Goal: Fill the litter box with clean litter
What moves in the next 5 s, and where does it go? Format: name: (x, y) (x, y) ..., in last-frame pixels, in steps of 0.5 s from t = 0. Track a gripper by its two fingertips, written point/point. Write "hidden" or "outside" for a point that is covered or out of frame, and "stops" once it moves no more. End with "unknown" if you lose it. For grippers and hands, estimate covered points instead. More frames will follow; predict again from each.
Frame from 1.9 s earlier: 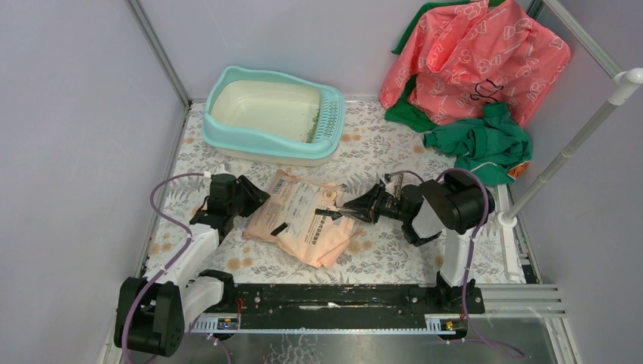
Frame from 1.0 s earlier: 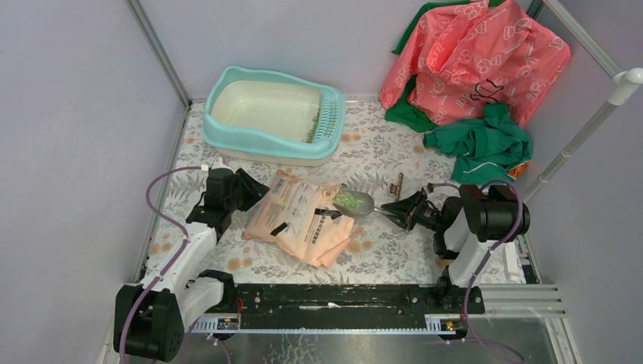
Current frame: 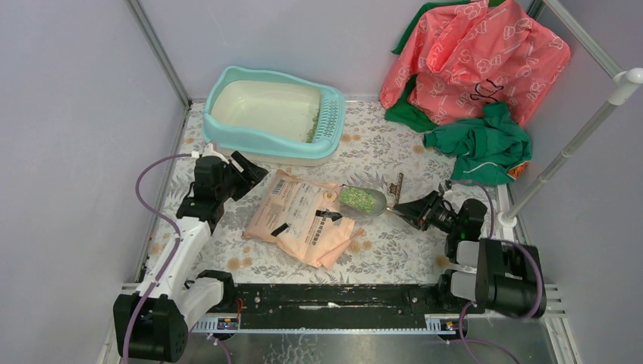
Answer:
metal scoop: (374, 203) (379, 183) (350, 136) (319, 103) (295, 107) (294, 117) (300, 106) hidden (378, 117) (372, 171) (363, 199)
robot's left gripper: (251, 183)/(266, 170) (250, 185)/(267, 170) (251, 195)/(268, 181) (253, 201)/(269, 186) (253, 203)/(269, 189) (252, 203)/(269, 189) (253, 204)/(270, 189) (253, 204)/(270, 189) (254, 204)/(271, 190) (255, 196)/(272, 181) (252, 195)/(270, 180)
robot's right gripper: (394, 206)/(394, 209) (399, 186)/(399, 189) (377, 132)/(378, 135) (338, 96)/(340, 100) (298, 108)/(303, 109) (312, 107)/(317, 106) (308, 96)/(313, 92) (302, 117)/(307, 113) (368, 123)/(375, 122) (389, 184)/(395, 184) (377, 199)/(382, 200)

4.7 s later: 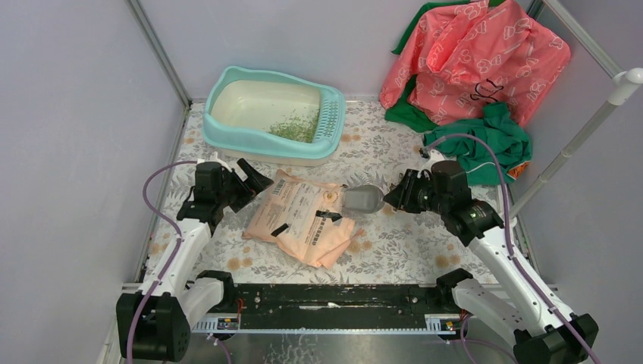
metal scoop: (370, 199) (358, 199) (349, 198) (336, 202) hidden hidden hidden (320, 212) (337, 214) (349, 218) (356, 218)
peach litter bag: (301, 218) (301, 218) (301, 218) (299, 219) (298, 218) (293, 217) (288, 218) (288, 222) stops
robot's right gripper: (385, 197)/(390, 198) (372, 197)/(376, 198) (361, 196)/(364, 197) (345, 200)/(349, 201) (329, 203)/(333, 204) (314, 203)/(317, 204) (306, 202)/(307, 204) (321, 211)/(322, 213) (351, 214)/(352, 216) (365, 218)/(366, 221) (371, 217)/(372, 219)

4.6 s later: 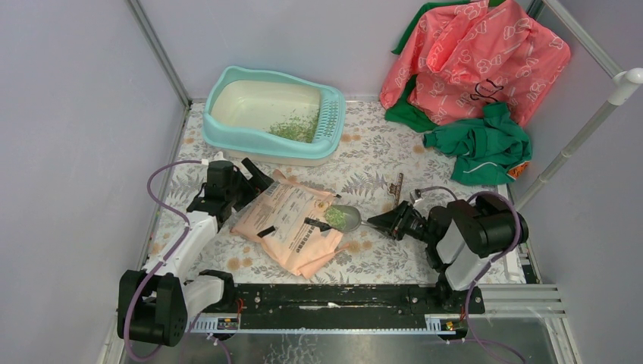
metal scoop: (352, 219) (357, 218) (362, 217) (368, 215) (361, 176) (353, 136) (333, 111) (292, 111) hidden hidden hidden
robot's right gripper: (368, 219)/(369, 221) (374, 220)/(375, 221) (383, 219)/(384, 221) (390, 218)/(390, 220) (391, 211)/(391, 214) (395, 153)/(395, 156) (347, 93)/(348, 97) (301, 102)/(305, 104) (304, 119)/(309, 118) (311, 107)/(317, 104) (307, 119)/(312, 115)

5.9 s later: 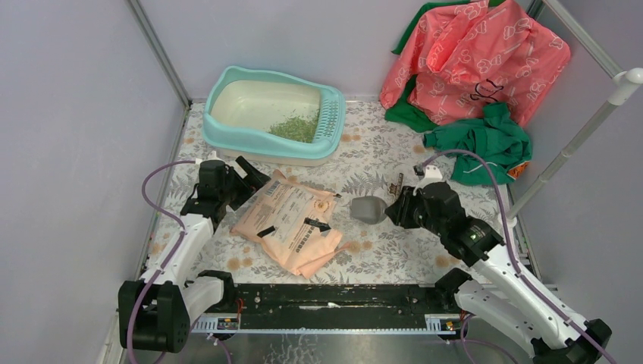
metal scoop: (374, 210) (360, 210) (346, 211) (329, 210) hidden hidden hidden hidden (320, 228) (331, 230) (341, 229)
peach litter bag: (288, 224) (288, 224) (288, 223) (287, 224) (283, 225) (280, 225) (274, 227) stops
robot's left gripper: (251, 193)/(268, 177) (249, 193)/(266, 177) (248, 193)/(266, 177) (247, 194)/(265, 178) (246, 199)/(264, 183) (247, 206)/(265, 190) (247, 207)/(265, 190) (244, 196)/(263, 180) stops
robot's right gripper: (386, 210)/(392, 210) (371, 215)/(376, 215) (361, 210)/(365, 210) (341, 211)/(344, 212) (324, 210)/(328, 210) (306, 212)/(310, 212) (291, 220)/(293, 221) (301, 227)/(302, 228) (332, 225)/(333, 227) (350, 227)/(351, 230) (362, 226)/(363, 228)

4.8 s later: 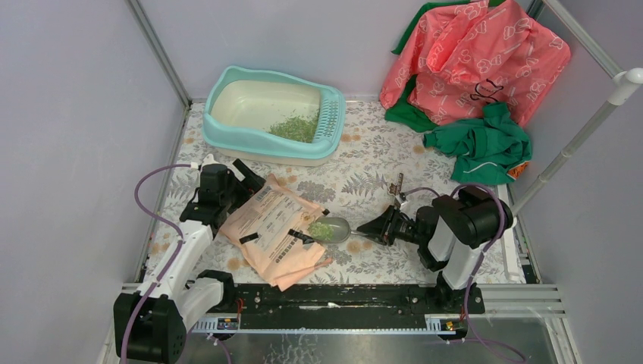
metal scoop: (339, 230) (345, 227) (350, 219) (351, 214) (348, 172) (337, 102) (310, 100) (312, 112) (327, 148) (342, 184) (344, 221)
robot's right gripper: (358, 228)/(358, 230) (367, 225)/(367, 227) (372, 219)/(372, 221) (375, 220)/(376, 222) (373, 193)/(374, 196) (357, 99)/(358, 102) (319, 98)/(323, 100) (313, 99)/(318, 97) (306, 114)/(311, 111) (364, 150)/(371, 148) (365, 229)/(370, 228)

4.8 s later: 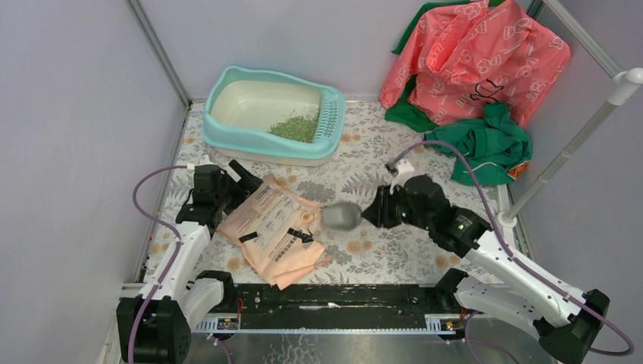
metal scoop: (348, 215) (340, 227) (332, 222) (322, 229) (324, 213) (326, 197) (328, 205) (329, 215) hidden hidden hidden
peach litter bag: (274, 231) (274, 231) (273, 229) (272, 232) (283, 223) (294, 213) (295, 218) (295, 222) (293, 223) stops
robot's left gripper: (242, 196)/(260, 180) (242, 196)/(260, 180) (242, 196)/(260, 180) (242, 196)/(260, 179) (242, 196)/(260, 179) (242, 196)/(260, 179) (242, 196)/(260, 180) (242, 199)/(260, 183) (243, 202)/(260, 185) (241, 209)/(259, 191) (245, 212)/(256, 200)
robot's right gripper: (362, 213)/(367, 211) (356, 226)/(361, 225) (346, 220)/(350, 220) (334, 228)/(337, 228) (309, 221)/(312, 222) (334, 198)/(337, 200) (349, 204)/(353, 205) (341, 219)/(345, 220) (329, 209)/(333, 210) (316, 211)/(320, 212) (313, 214)/(317, 214)

